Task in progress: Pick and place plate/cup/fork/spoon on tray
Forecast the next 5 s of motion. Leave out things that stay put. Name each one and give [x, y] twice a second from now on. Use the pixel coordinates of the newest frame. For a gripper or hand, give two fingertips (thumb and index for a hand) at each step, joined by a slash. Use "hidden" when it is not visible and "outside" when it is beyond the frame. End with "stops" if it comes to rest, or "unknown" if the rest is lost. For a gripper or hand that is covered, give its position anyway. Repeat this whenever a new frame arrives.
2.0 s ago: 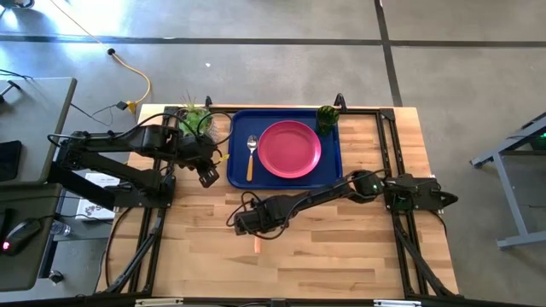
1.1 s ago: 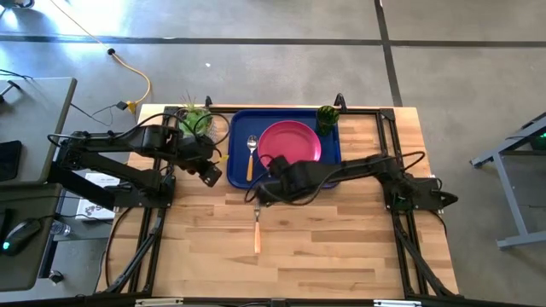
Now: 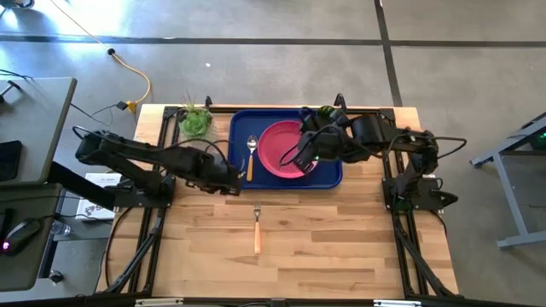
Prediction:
fork with orange handle: [258, 229] [258, 229] [258, 229] [258, 229] [258, 229] [258, 229] [253, 226] [252, 224] [249, 214] [243, 182] [240, 159]
robot's left gripper: [221, 188]/[228, 189] [231, 201]/[238, 202] [238, 218]/[246, 218] [250, 227]/[258, 227] [252, 226]/[259, 226] [254, 228]/[261, 227] [246, 223]/[252, 224] [247, 223]/[249, 223] [251, 217]/[253, 218] [241, 181]/[243, 181] [240, 155]/[242, 155]
robot's right gripper: [302, 140]/[308, 134] [307, 129]/[312, 123] [311, 123]/[316, 117] [311, 123]/[316, 117] [311, 123]/[316, 117] [311, 123]/[316, 117] [311, 123]/[315, 117] [310, 126]/[315, 119] stops

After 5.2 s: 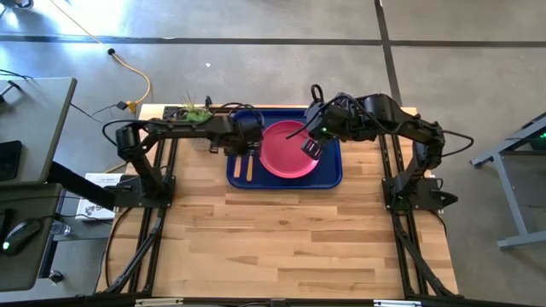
robot's left gripper: [238, 153]/[240, 153] [238, 158]/[240, 158] [239, 160]/[241, 160] [240, 160]/[242, 160] [241, 158]/[246, 159] [237, 161]/[241, 161] [237, 161]/[241, 162] [239, 156]/[244, 156] [247, 156]/[251, 158] [243, 166]/[245, 171] [229, 176]/[229, 181]
robot's right gripper: [309, 129]/[314, 123] [309, 129]/[314, 123] [309, 128]/[314, 123] [309, 128]/[314, 122] [309, 128]/[314, 123] [309, 128]/[314, 123] [309, 128]/[314, 123] [309, 128]/[314, 123] [308, 132]/[313, 127] [304, 140]/[309, 135] [286, 136]/[291, 131]

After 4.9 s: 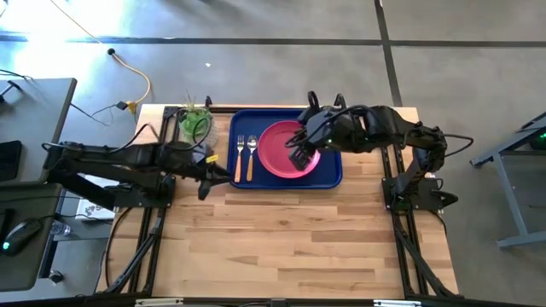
robot's left gripper: [231, 174]/[232, 179] [222, 180]/[222, 184] stops
robot's right gripper: [292, 139]/[297, 134] [280, 132]/[284, 127] [280, 133]/[284, 127] [302, 124]/[306, 117] [365, 103]/[370, 97] [371, 130]/[375, 125] [359, 156]/[361, 150] [353, 167]/[354, 162] [344, 181]/[343, 176] [342, 193]/[341, 188] [342, 194]/[341, 189]

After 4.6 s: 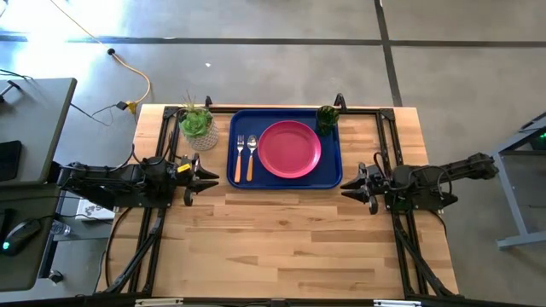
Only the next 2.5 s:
human hand: outside outside [0, 261]/[13, 255] [0, 245]/[14, 236] [2, 241]/[19, 230] [2, 242]/[20, 232]

